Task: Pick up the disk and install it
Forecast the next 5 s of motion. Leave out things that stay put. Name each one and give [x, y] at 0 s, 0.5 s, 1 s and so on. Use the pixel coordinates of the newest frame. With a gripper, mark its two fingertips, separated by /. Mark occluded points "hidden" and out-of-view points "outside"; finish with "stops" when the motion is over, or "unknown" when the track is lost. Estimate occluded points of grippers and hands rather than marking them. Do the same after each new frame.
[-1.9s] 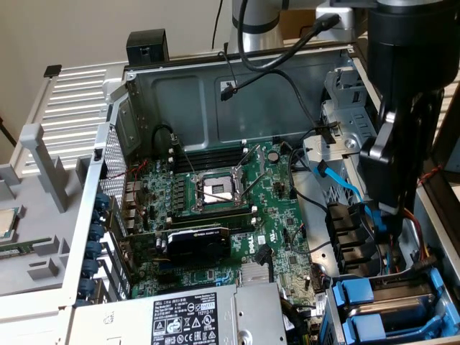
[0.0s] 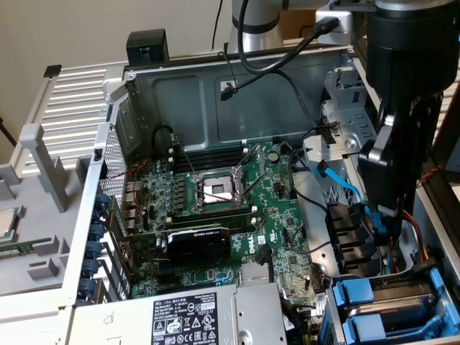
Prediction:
black two-finger gripper: [388, 235]/[392, 229] [387, 236]/[392, 228] [387, 237]/[393, 227] [386, 238]/[393, 227] [387, 234]/[395, 222] [389, 228]/[396, 216] [391, 221]/[398, 210] [394, 212]/[401, 200] [401, 197]/[407, 185] [408, 185]/[414, 173] [410, 183]/[416, 172]

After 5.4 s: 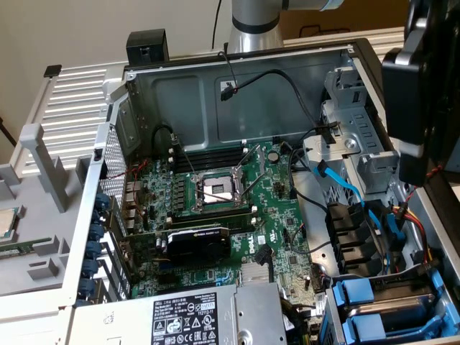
black two-finger gripper: [410, 184]/[417, 172] [411, 185]/[417, 174] [412, 186]/[418, 175] [412, 187]/[418, 176] [418, 192]/[423, 180] [424, 192]/[428, 180] [427, 187]/[430, 174] [427, 185]/[429, 173] [426, 184]/[428, 172] [427, 185]/[428, 173] [434, 196]/[434, 183]

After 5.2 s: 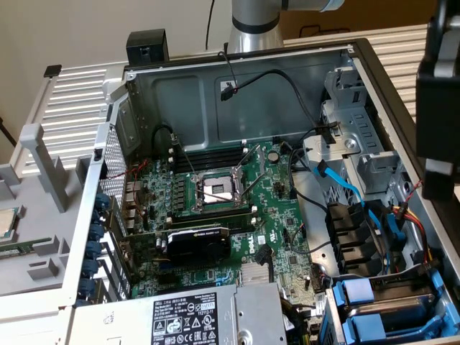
black two-finger gripper: [436, 200]/[436, 187] [443, 214]/[441, 200] [446, 220]/[443, 207] [447, 222]/[443, 209] [446, 223]/[441, 210] [446, 224]/[438, 211] [444, 227]/[436, 215] [441, 231]/[432, 219] [440, 240]/[429, 229] [439, 249]/[428, 239] [439, 258]/[428, 248]

